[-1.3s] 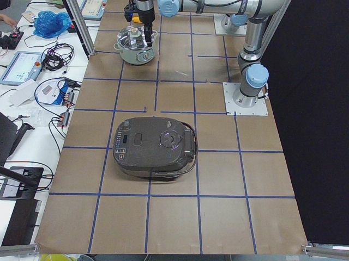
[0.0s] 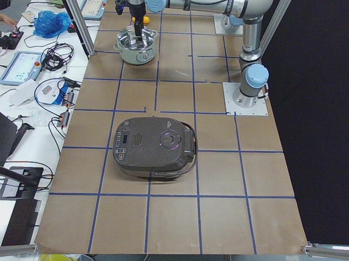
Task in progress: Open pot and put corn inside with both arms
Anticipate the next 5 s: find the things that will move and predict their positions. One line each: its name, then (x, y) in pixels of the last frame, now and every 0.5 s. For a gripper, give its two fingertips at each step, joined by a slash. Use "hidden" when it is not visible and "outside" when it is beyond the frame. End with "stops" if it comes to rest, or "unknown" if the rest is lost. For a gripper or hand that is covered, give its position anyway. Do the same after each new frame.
glass pot lid: (136, 38) (136, 38) (136, 38) (136, 38) (136, 38) (132, 37) (128, 36) (127, 52) (127, 74) (127, 92) (129, 93)
left gripper: (140, 41)/(139, 36) (135, 33)/(135, 28) (134, 33)/(134, 29) (134, 34)/(134, 30) (135, 35)/(135, 32) (131, 34)/(131, 31) (128, 33)/(128, 30) (127, 49)/(127, 45) (127, 71)/(126, 67) (127, 89)/(126, 85) (131, 80)/(130, 76)
right gripper: outside outside outside (140, 23)/(140, 18) (139, 18)/(139, 15) (137, 18)/(137, 14) (134, 18)/(134, 13) (134, 23)/(134, 19) (135, 32)/(135, 28) (136, 40)/(136, 37) (136, 45)/(136, 41)

